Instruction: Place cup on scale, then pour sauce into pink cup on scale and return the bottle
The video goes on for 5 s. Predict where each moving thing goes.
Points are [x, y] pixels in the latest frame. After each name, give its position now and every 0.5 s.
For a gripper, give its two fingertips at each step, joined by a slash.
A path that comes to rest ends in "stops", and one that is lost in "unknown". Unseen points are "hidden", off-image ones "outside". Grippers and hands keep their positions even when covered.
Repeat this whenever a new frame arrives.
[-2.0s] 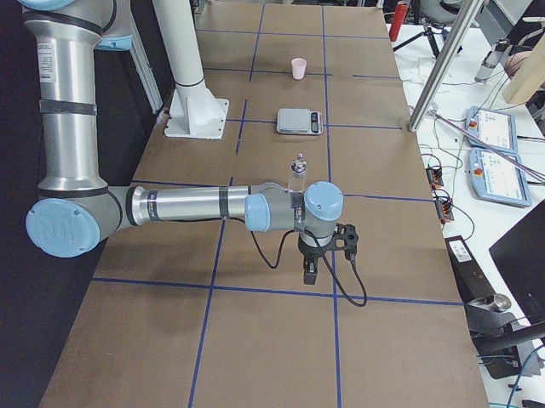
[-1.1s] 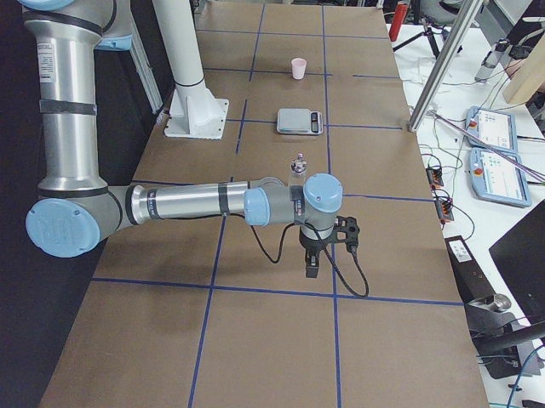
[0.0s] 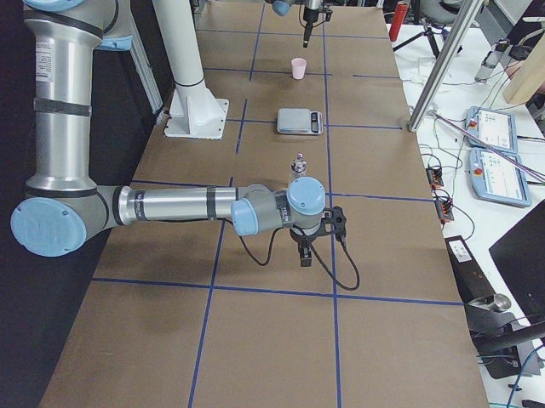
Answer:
pink cup: [299, 68] [299, 68] [299, 68] [299, 68] [301, 68] [304, 67] [306, 72] [303, 85] [301, 98] [299, 109] [299, 109]
robot's left gripper: [306, 41]/[304, 48] [300, 51]/[297, 57] [298, 55]/[295, 61] [301, 58]/[298, 65] [299, 62]/[298, 65] [302, 62]/[302, 62] [305, 68]/[305, 68] [298, 86]/[298, 86] [297, 99]/[297, 100] [297, 103]/[297, 103] [297, 103]/[297, 104]
robot's right gripper: [302, 232]/[305, 260] [299, 234]/[302, 261] [298, 236]/[301, 263] [298, 237]/[301, 264] [298, 237]/[301, 264] [298, 236]/[301, 263] [299, 230]/[303, 257] [298, 220]/[302, 246] [298, 216]/[300, 242] stops

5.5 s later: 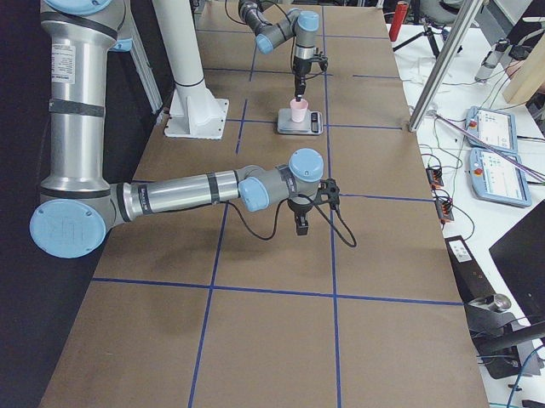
robot's left gripper: [297, 94]/[298, 98] [302, 80]/[303, 84] [307, 76]/[308, 79] [309, 74]/[311, 77] [312, 72]/[314, 76] stops
robot's right gripper: [295, 199]/[299, 223] [287, 173]/[288, 193] [277, 161]/[276, 179] [280, 159]/[278, 176] [286, 159]/[283, 176] [288, 163]/[285, 179] [289, 166]/[287, 184] [290, 167]/[288, 184] [290, 170]/[289, 186] [296, 172]/[294, 188] [301, 171]/[300, 187]

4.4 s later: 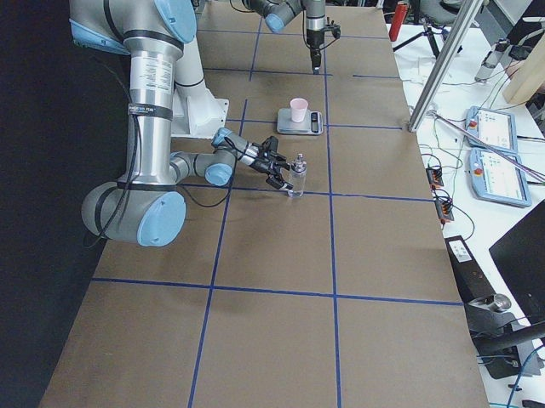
clear glass sauce bottle: [297, 177] [297, 177] [297, 177] [298, 175] [299, 173] [303, 163] [309, 150] [315, 137] [316, 125] [314, 118] [309, 117]
robot's left gripper: [314, 70]/[316, 75] [314, 70]/[316, 75] [314, 70]/[316, 75] [314, 70]/[316, 75] [314, 70]/[315, 75] [314, 69]/[315, 73] [312, 67]/[314, 72] [312, 67]/[313, 71] [313, 64]/[315, 69] [317, 55]/[317, 59] [318, 43]/[317, 47]
robot's right gripper: [294, 172]/[293, 188] [300, 171]/[299, 187] [302, 171]/[301, 187] [303, 175]/[302, 190] [305, 175]/[305, 186] [309, 166]/[310, 177] [315, 150]/[318, 159] [322, 139]/[325, 146] [323, 131]/[325, 136] [321, 123]/[324, 124] [318, 125]/[322, 124]

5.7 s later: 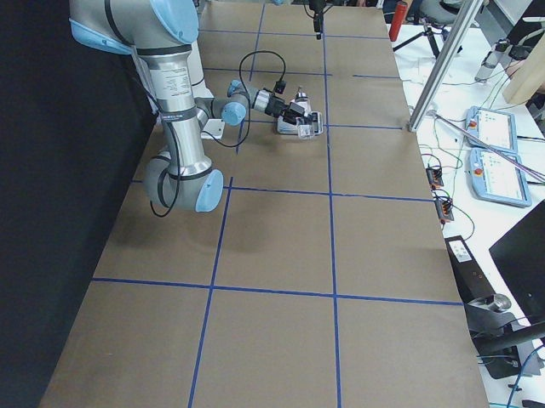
clear glass sauce bottle: [303, 116] [303, 117] [304, 117] [306, 115] [308, 114] [309, 114] [310, 113] [311, 111] [312, 109] stops
robot's right gripper: [310, 125]/[314, 120] [308, 126]/[312, 118] [308, 127]/[313, 118] [312, 123]/[316, 113] [314, 125]/[318, 114] [315, 124]/[320, 112] [316, 123]/[321, 110] [318, 120]/[322, 106] [319, 119]/[323, 103] stops

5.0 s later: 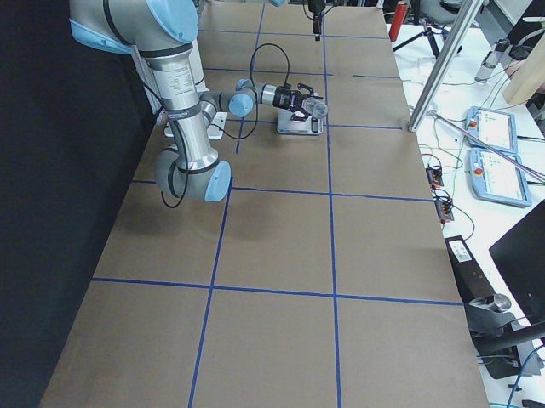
clear glass sauce bottle: [313, 106] [312, 108] [311, 115] [309, 116] [306, 116] [304, 124] [301, 140] [298, 156] [297, 161] [296, 165] [296, 166]
robot's right gripper: [320, 116]/[324, 100] [319, 115]/[323, 100] [318, 120]/[322, 106] [315, 123]/[320, 113] [312, 125]/[316, 119] [310, 128]/[311, 130] [307, 146]/[306, 155] [307, 157]/[304, 168] [305, 162]/[302, 173] [304, 167]/[301, 177] [304, 168]/[300, 179]

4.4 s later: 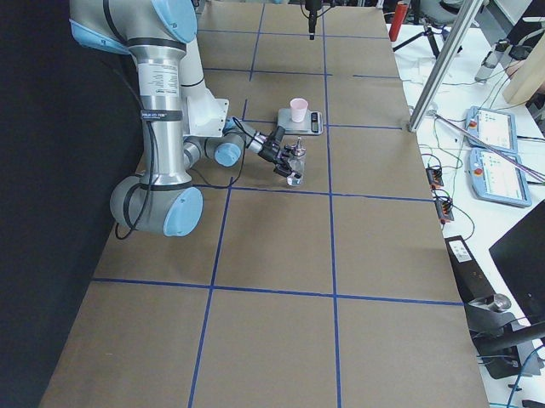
robot's left gripper: [312, 34]/[311, 40] [312, 34]/[311, 40] [313, 34]/[311, 40] [313, 34]/[312, 40] [313, 34]/[312, 40] [313, 34]/[312, 40] [313, 33]/[312, 40] [314, 33]/[313, 39] [314, 33]/[313, 39] [318, 30]/[316, 36] [327, 21]/[325, 27]
robot's right gripper: [305, 166]/[301, 176] [304, 168]/[300, 179] [303, 170]/[299, 180] [303, 171]/[299, 182] [303, 171]/[298, 182] [302, 170]/[298, 182] [301, 167]/[295, 182] [289, 163]/[284, 179] [276, 161]/[271, 178] [268, 171]/[266, 186] [270, 185]/[272, 197]

